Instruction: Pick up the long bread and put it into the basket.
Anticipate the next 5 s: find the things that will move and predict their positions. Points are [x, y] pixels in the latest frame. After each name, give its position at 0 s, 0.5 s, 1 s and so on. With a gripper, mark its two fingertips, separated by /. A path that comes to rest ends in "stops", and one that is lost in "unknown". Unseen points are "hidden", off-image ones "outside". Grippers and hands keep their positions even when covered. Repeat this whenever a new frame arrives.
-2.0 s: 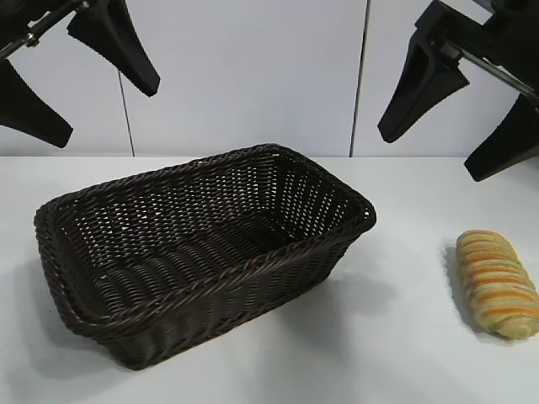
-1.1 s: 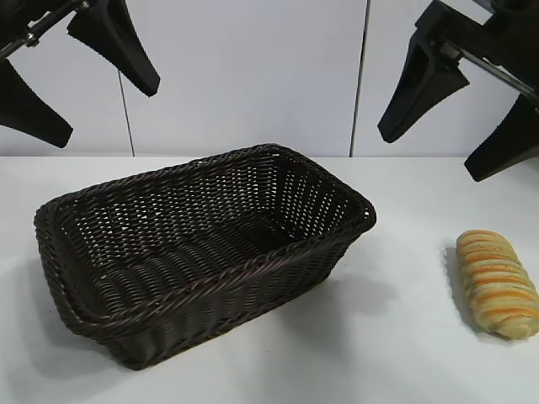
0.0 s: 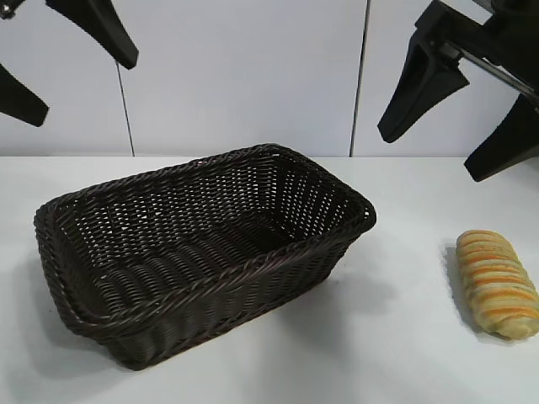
dark wicker basket: [204, 252] [204, 252] [204, 252] [205, 255] [211, 256] [229, 211] [243, 230] [251, 239] stops
left gripper: [131, 66]/[40, 123] [119, 154]/[24, 211] [106, 243]/[8, 299] [103, 265]/[31, 302] [85, 264]/[61, 269] [105, 202]/[85, 206] [136, 211]/[118, 215] [155, 201]/[116, 211] [164, 168]/[85, 191] outside outside

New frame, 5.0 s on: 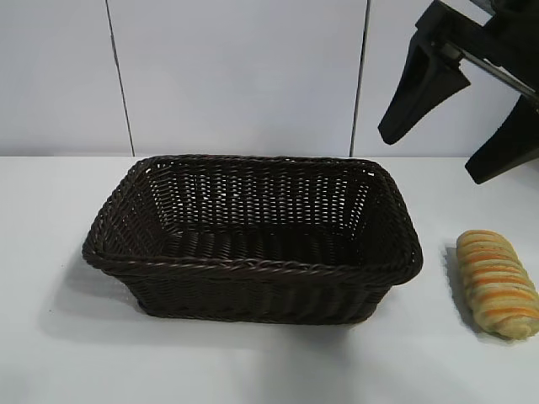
long ridged bread: [497, 284] [497, 284] [497, 284] [497, 284] [497, 284] [497, 284] [497, 284] [497, 284] [500, 285] [504, 285] [493, 227]
right gripper: [387, 141]/[475, 180] [386, 140]/[474, 179] [385, 139]/[474, 177] [385, 138]/[473, 176] [392, 139]/[480, 174] [420, 149]/[511, 174] [445, 179]/[525, 199] [470, 215]/[535, 231] [479, 251]/[537, 262] [493, 265]/[528, 270] [486, 207]/[510, 207]

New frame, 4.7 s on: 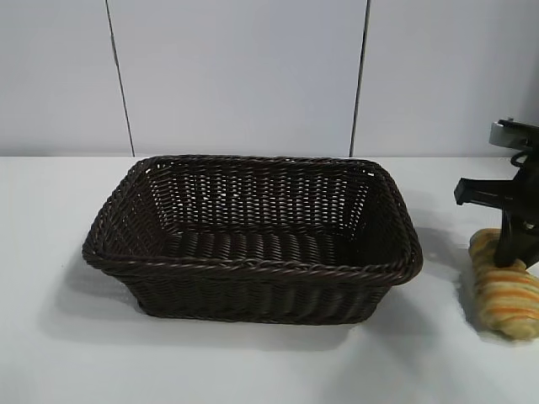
long ridged bread: [504, 284] [487, 195] [429, 139] [313, 134] [275, 180] [267, 230] [251, 234] [248, 242] stops
right gripper: [501, 265]/[524, 268] [478, 175]/[502, 173] [418, 122]/[443, 117] [302, 126]/[330, 115] [265, 176]/[299, 174] [259, 228]/[292, 223] [247, 224]/[291, 204] [250, 150]/[316, 128] [307, 97]/[393, 86] [403, 67]/[479, 62] outside

